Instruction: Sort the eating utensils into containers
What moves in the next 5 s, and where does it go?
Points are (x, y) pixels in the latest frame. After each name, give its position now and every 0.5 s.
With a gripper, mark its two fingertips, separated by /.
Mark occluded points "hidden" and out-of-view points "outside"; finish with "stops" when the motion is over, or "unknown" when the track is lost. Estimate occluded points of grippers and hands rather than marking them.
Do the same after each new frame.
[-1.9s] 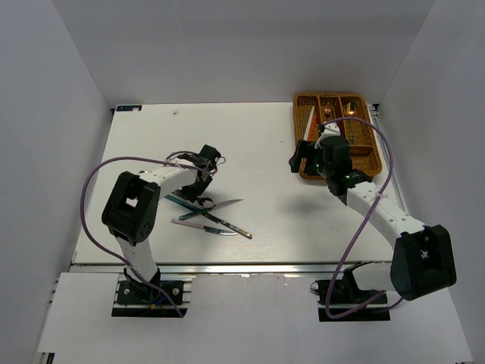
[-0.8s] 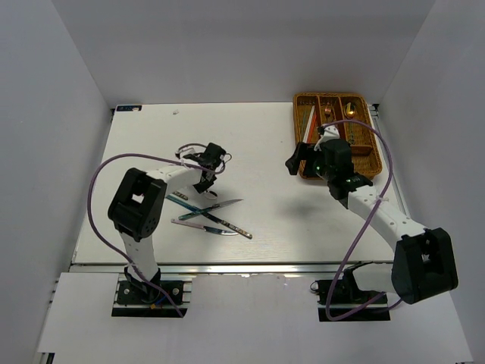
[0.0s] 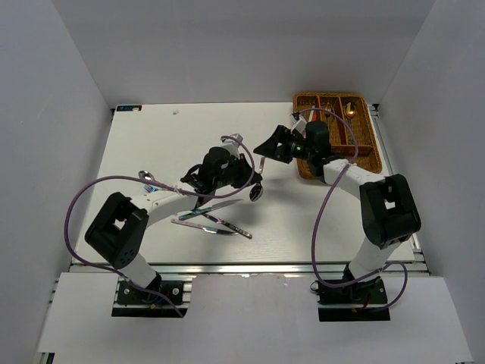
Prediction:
pink-handled spoon: (259, 178) (278, 158) (371, 112) (365, 122) (352, 129) stops
dark-handled spoon: (164, 186) (164, 186) (164, 186) (164, 186) (164, 186) (164, 186) (164, 186) (164, 186) (168, 180) (236, 166) (261, 158)
robot's left gripper: (260, 177)/(260, 177) (244, 175)/(264, 173) (206, 171)/(230, 170) (187, 186)/(212, 184) (169, 175)/(191, 162) (163, 180)/(178, 167) (165, 185)/(173, 176) (163, 192)/(171, 183) (169, 184)/(170, 182) (236, 168)/(238, 168) (256, 163)/(258, 163)
robot's right gripper: (254, 150)/(264, 154) (273, 134)/(274, 134) (377, 85)/(379, 86) (363, 103)/(369, 104) (349, 93)/(369, 98) (300, 140)/(320, 142) (295, 153)/(315, 155) (293, 153)/(312, 155) (286, 153)/(304, 154) (263, 138)/(277, 141) (254, 147)/(260, 148)

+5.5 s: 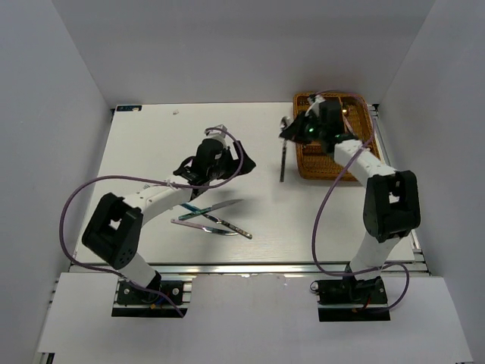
dark-handled spoon: (283, 149) (317, 135) (341, 129) (355, 126) stops
teal-handled knife: (211, 209) (211, 209) (211, 209) (211, 209) (211, 209) (211, 209) (211, 209) (210, 206) (213, 198) (226, 183) (271, 147)
robot's left gripper: (235, 168)/(254, 164) (199, 178)/(222, 176) (198, 190)/(220, 192) (189, 188)/(213, 186) (197, 189)/(219, 194) (203, 201)/(218, 208) (202, 205)/(213, 211) (207, 206)/(212, 208) (210, 205)/(212, 206) (224, 184)/(227, 185) (268, 148)/(270, 150)
robot's right gripper: (281, 135)/(282, 135) (361, 99)/(362, 100) (358, 101)/(364, 102) (354, 90)/(375, 98) (295, 146)/(316, 149) (290, 168)/(309, 168) (289, 169)/(307, 169) (290, 170)/(308, 170) (290, 170)/(308, 170) (292, 170)/(310, 170) (339, 152)/(363, 157)

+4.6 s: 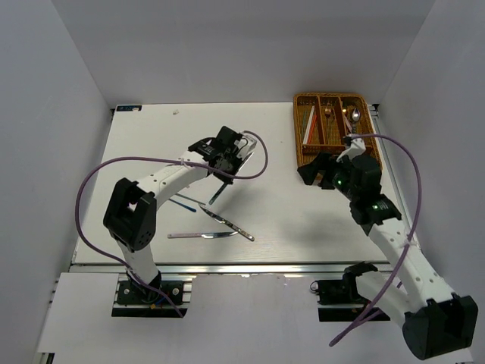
teal-handled knife: (231, 178) (286, 139) (332, 125) (336, 146) (332, 161) (330, 168) stops
knife with dark patterned handle: (227, 223) (227, 223) (227, 223) (227, 223) (227, 223) (227, 223) (227, 223) (227, 223) (227, 223) (229, 221) (251, 209)
green chopstick: (183, 196) (183, 196) (183, 196) (183, 196) (183, 196) (183, 196) (183, 196) (183, 196) (183, 196) (183, 194) (186, 186)
robot's left gripper: (229, 178)/(232, 180) (286, 136)/(288, 138) (338, 125)/(339, 128) (333, 145)/(334, 148) (330, 145)/(336, 163) (307, 111)/(326, 128) (216, 144)/(242, 133) (149, 185)/(172, 168) (115, 207)/(136, 189) (120, 200)/(141, 184) (122, 199)/(144, 183)
robot's right gripper: (300, 167)/(319, 169) (348, 153)/(373, 159) (346, 163)/(371, 169) (349, 166)/(375, 171) (348, 167)/(374, 171) (340, 165)/(366, 168) (324, 161)/(349, 165) (242, 228)/(256, 215) (230, 225)/(238, 216) (229, 223)/(233, 219) (249, 215)/(250, 213)

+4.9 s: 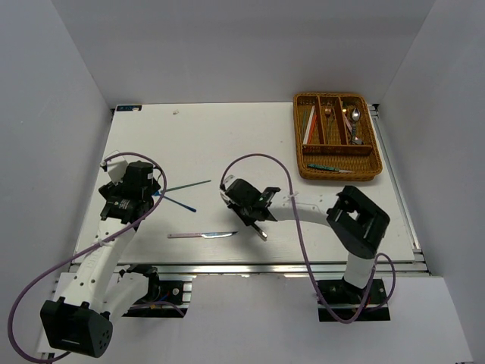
knife with dark patterned handle: (244, 216) (302, 154) (335, 154) (338, 160) stops
pink-handled knife: (202, 235) (202, 235) (202, 235) (202, 235) (202, 235) (202, 235) (203, 235) (206, 233) (246, 210) (317, 164) (338, 151)
robot's left gripper: (122, 199)/(144, 183) (124, 199)/(146, 183) (129, 197)/(152, 183) (131, 197)/(154, 183) (107, 206)/(127, 186) (99, 209)/(116, 186) (104, 205)/(122, 183) (106, 204)/(125, 183) (107, 202)/(126, 182) (109, 201)/(129, 181) (112, 199)/(132, 180)
robot's right gripper: (245, 217)/(247, 216) (299, 156)/(302, 157) (339, 152)/(340, 154) (339, 141)/(342, 160) (236, 151)/(255, 141) (202, 244)/(203, 223) (190, 242)/(189, 225) (193, 238)/(193, 238) (212, 195)/(212, 195) (321, 131)/(321, 131) (353, 143)/(353, 144)

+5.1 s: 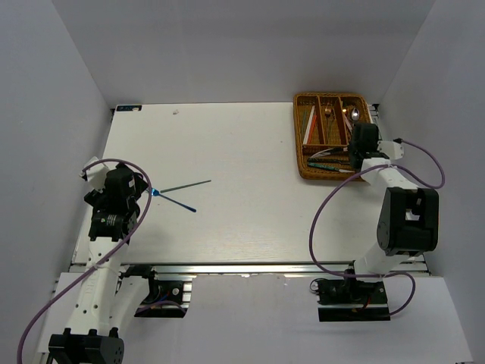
pink-handled knife: (339, 150) (341, 167) stops
green chopstick: (186, 186) (186, 186) (186, 186) (186, 186) (186, 186) (186, 186) (188, 189) (194, 186) (207, 183) (224, 184) (232, 178)
robot's left gripper: (112, 199)/(133, 180) (114, 199)/(134, 180) (120, 200)/(140, 182) (166, 179)/(189, 177) (182, 180)/(199, 192) (195, 182)/(204, 189) (200, 182)/(203, 184) (204, 177)/(204, 177) (221, 166)/(221, 166) (229, 169)/(230, 169) (234, 162)/(234, 162)
robot's right gripper: (357, 148)/(357, 148) (362, 139)/(365, 161) (236, 124)/(255, 118) (265, 171)/(284, 165) (270, 190)/(288, 182) (270, 188)/(287, 180) (273, 186)/(290, 177) (276, 185)/(294, 176) (279, 185)/(297, 181) (270, 189)/(287, 187) (248, 197)/(261, 193)

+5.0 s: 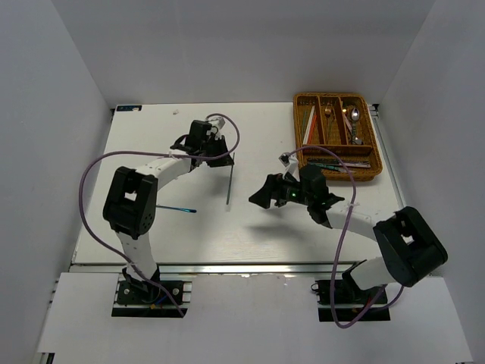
green chopstick: (231, 179) (245, 171) (274, 137) (298, 114) (306, 122) (309, 127) stops
blue fork: (167, 207) (167, 207) (167, 207) (167, 207) (167, 207) (167, 207) (167, 207) (167, 207) (167, 207) (171, 204) (201, 188)
robot's left gripper: (233, 163)/(234, 163) (246, 150)/(246, 150) (206, 147)/(227, 138) (166, 167)/(190, 157) (146, 185)/(169, 171) (115, 188)/(137, 167) (90, 200)/(105, 177) (98, 192)/(116, 172) (101, 190)/(120, 170) stops
robot's right gripper: (249, 197)/(262, 193) (237, 181)/(243, 179) (255, 155)/(255, 155) (300, 106)/(301, 106) (300, 118)/(319, 118) (226, 143)/(241, 129) (171, 198)/(178, 179) (165, 202)/(172, 184) (165, 209)/(169, 195) (167, 206)/(167, 206) (205, 173)/(205, 173)

